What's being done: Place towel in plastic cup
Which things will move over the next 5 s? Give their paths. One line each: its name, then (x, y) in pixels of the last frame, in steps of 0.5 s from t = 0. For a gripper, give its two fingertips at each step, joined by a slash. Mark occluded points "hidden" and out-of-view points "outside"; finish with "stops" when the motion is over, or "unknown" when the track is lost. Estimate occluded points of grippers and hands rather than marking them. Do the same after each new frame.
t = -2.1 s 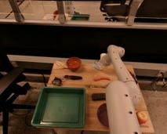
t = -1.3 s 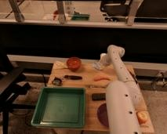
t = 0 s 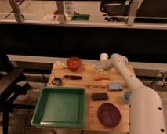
light blue towel: (97, 66) (97, 65) (97, 65) (97, 65) (97, 65) (97, 65) (97, 65) (97, 65) (100, 66) (103, 67) (106, 67)
robot's right gripper: (96, 72)/(98, 63) (96, 72)/(98, 59) (96, 70)/(99, 57) (97, 70)/(100, 59) (97, 71)/(98, 61) (97, 70)/(98, 62) (97, 69)/(98, 63) (97, 67)/(98, 65) (99, 66)/(99, 65) (104, 63)/(104, 62) (106, 67)/(106, 66)

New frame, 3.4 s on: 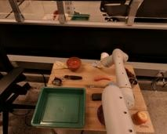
light blue towel: (97, 64) (100, 65) (103, 66) (106, 67) (108, 68) (111, 69) (114, 70) (117, 71) (114, 77) (115, 80) (120, 82)
white cup: (105, 57) (105, 58) (106, 58) (106, 58) (107, 58) (107, 58) stops
robot's right gripper: (97, 67)/(98, 64) (98, 66)/(98, 65) (103, 63)/(103, 62) (105, 66)/(105, 66) (108, 69)/(108, 68) (115, 69)/(115, 68) (116, 70)/(116, 69) (120, 71)/(120, 70) (114, 77)/(115, 76) (117, 79)/(117, 78) (124, 81)/(124, 80)

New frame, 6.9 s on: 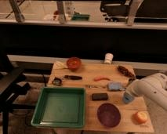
light blue towel: (124, 89) (125, 90) (125, 90) (125, 90) (125, 91) (126, 91) (126, 89) (126, 90) (126, 94) stops
robot's right gripper: (127, 89)/(128, 88) (129, 91)/(129, 89) (129, 90)/(129, 89) (129, 89)/(130, 88) (129, 89)/(129, 88) (129, 91)/(130, 89) (127, 95)/(132, 83) (125, 93)/(133, 76) (125, 92)/(133, 76) (126, 88)/(132, 77) (128, 89)/(133, 79)

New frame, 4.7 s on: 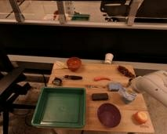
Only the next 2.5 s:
robot's right gripper: (127, 90)/(133, 79) (128, 90)/(133, 81) (127, 95)/(135, 79) (129, 97)/(136, 81) (130, 98)/(138, 82) (130, 99)/(137, 83)

